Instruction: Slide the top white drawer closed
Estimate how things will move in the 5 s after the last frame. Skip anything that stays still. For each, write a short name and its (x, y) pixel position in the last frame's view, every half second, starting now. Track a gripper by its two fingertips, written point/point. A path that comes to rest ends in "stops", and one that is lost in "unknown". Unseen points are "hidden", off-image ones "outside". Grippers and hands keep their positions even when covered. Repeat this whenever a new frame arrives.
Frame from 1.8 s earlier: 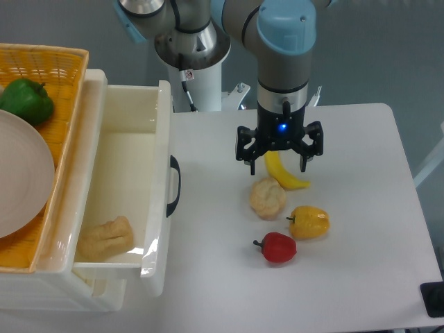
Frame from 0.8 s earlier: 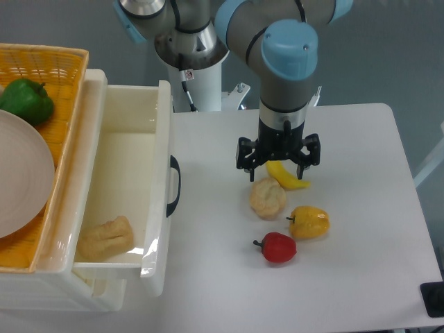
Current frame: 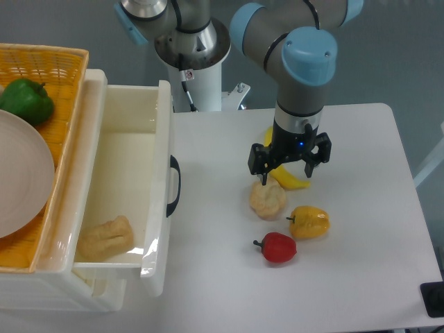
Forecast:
gripper: (306, 174)/(265, 182) (305, 176)/(265, 185) (305, 175)/(265, 184) (306, 175)/(268, 187) (294, 180)/(255, 192) (278, 187)/(239, 197) (263, 194)/(224, 202) (248, 203)/(210, 209) (237, 202)/(199, 207) (232, 203)/(194, 207) (228, 203)/(189, 207)

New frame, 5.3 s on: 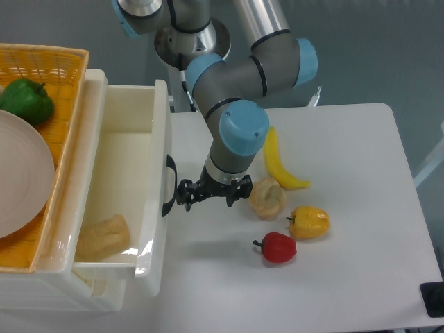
white drawer with black handle: (121, 186) (113, 186) (104, 186) (96, 186) (87, 186) (80, 186) (76, 186) stops
gripper: (226, 203)/(188, 207) (221, 203)/(182, 207) (210, 205)/(171, 208) (203, 206)/(163, 208) (195, 206)/(155, 207) (189, 207)/(148, 207) (184, 207)/(143, 207) (182, 207)/(140, 207) (185, 212)/(143, 211) (226, 208)/(183, 205) (279, 194)/(237, 189)

